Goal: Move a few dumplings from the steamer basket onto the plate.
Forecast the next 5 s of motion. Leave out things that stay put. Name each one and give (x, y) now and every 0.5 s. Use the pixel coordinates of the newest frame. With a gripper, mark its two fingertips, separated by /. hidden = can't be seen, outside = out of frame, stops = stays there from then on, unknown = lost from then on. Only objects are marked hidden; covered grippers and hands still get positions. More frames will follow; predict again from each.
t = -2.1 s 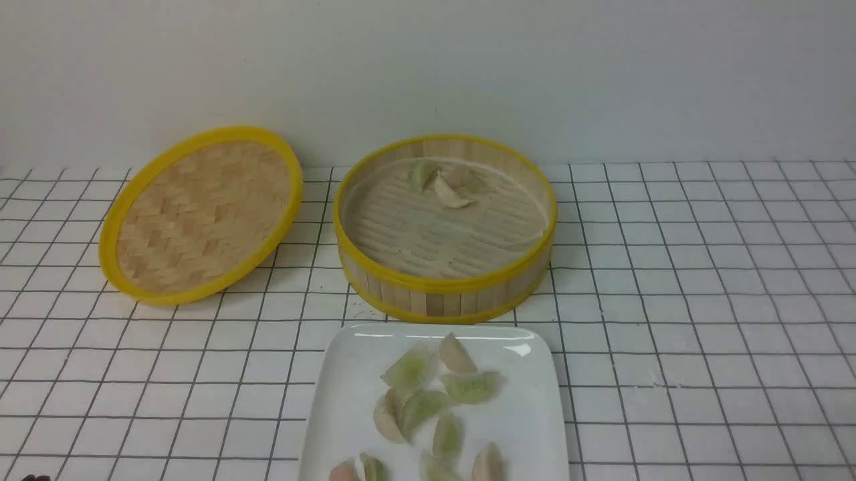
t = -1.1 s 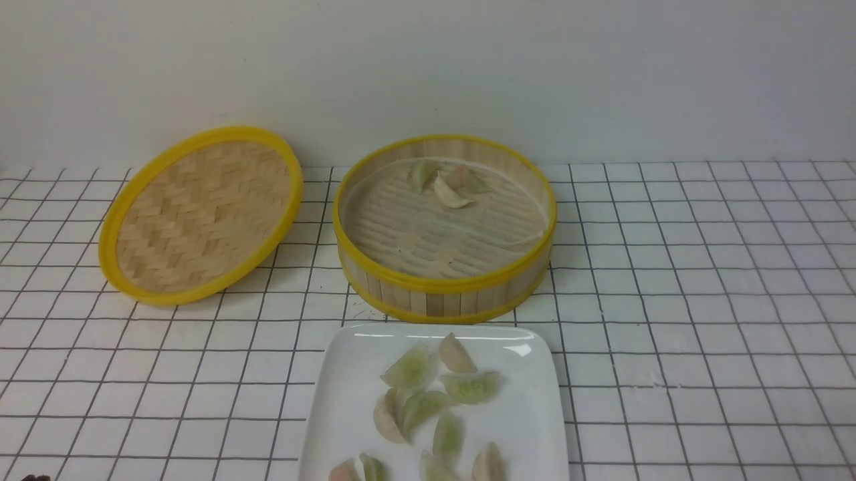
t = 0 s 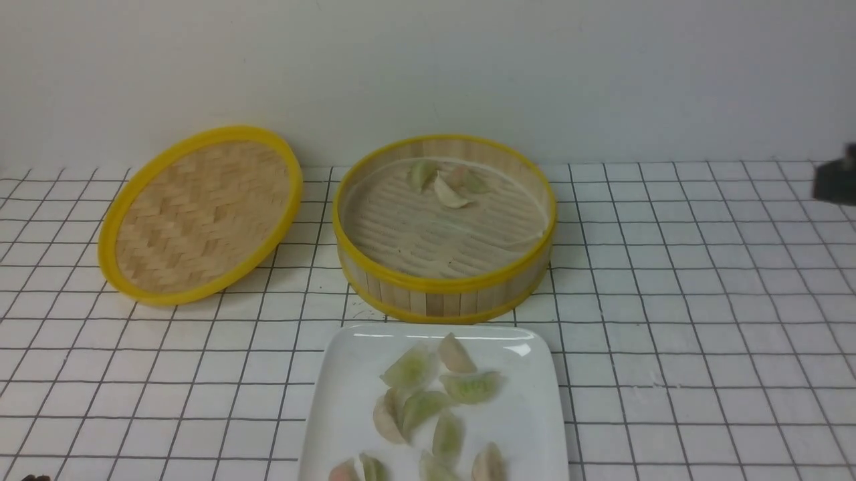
green dumpling: (472, 182) (472, 182) hidden hidden hidden hidden hidden hidden (425, 428) stops
robot's right gripper: (838, 177)/(839, 177) (556, 137)/(557, 137) (479, 156)/(483, 155) (467, 181)/(490, 171) (459, 184)/(480, 172) (480, 188)/(490, 184) (462, 154)/(472, 151) (443, 323)/(454, 317) (419, 351)/(455, 326) (436, 182)/(473, 166) (448, 206)/(479, 184)

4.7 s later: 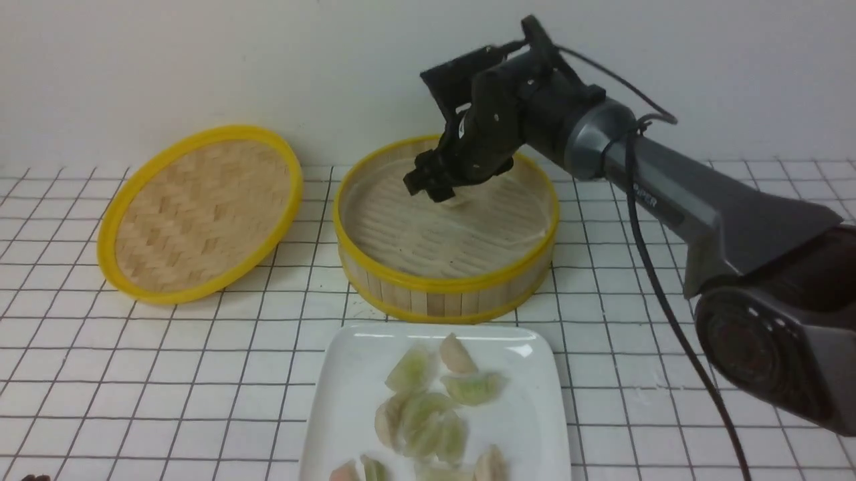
white dumpling: (448, 194) (448, 194) (448, 194) (447, 193) (446, 193) (444, 193) (450, 177) (476, 179) (497, 291) (488, 428) (484, 426)
robot's right gripper: (434, 186)/(469, 170) (454, 213)/(488, 193) (509, 139)/(516, 136) (467, 185)/(469, 184) (454, 187)/(473, 170) (445, 209)/(463, 191) (460, 210)/(469, 201) (474, 129)/(487, 124) (507, 375)/(522, 364) (494, 405)/(524, 384) (587, 235)/(589, 234)

